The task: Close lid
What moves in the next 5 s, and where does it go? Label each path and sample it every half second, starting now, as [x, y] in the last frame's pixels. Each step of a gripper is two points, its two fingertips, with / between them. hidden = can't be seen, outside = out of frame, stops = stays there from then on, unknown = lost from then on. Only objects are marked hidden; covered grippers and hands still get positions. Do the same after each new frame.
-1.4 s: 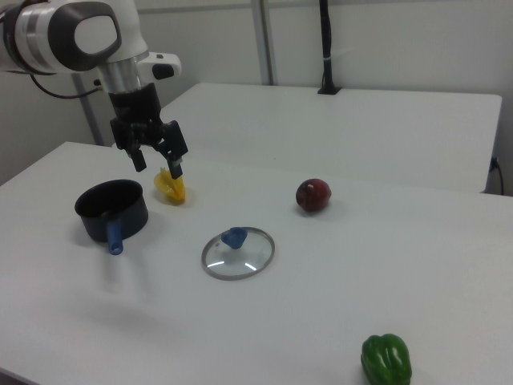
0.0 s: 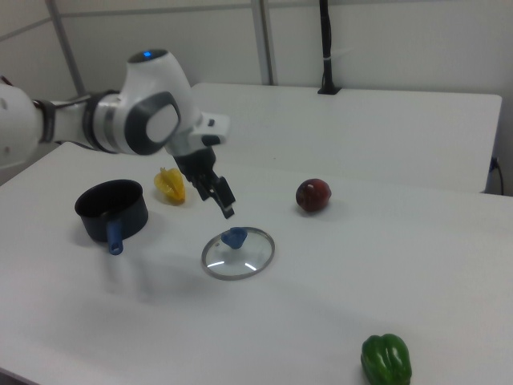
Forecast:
glass lid with blue knob: [238, 252] [238, 252] [238, 252] [238, 253] [238, 253] [238, 248] [238, 243] [199, 226] [151, 206] [110, 189] [109, 191]
gripper: [230, 215]/[209, 199] [247, 240]/[227, 223] [250, 248]/[232, 233] [249, 246]/[231, 231] [246, 246]/[229, 232] [244, 246]/[230, 235] [243, 240]/[230, 230] [222, 212]/[208, 203] [153, 177]/[139, 172] [114, 177]/[97, 174] [118, 182]/[102, 178]

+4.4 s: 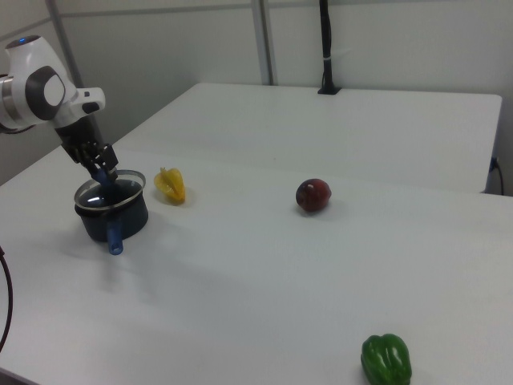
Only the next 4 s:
gripper: [115, 179]/[99, 175] [118, 180]/[102, 177] [111, 183]/[94, 179] [111, 186]/[95, 183] [112, 186]/[95, 183] [113, 186]/[94, 182] [133, 162]/[108, 155] [201, 168]/[169, 165] [203, 172]/[170, 167]

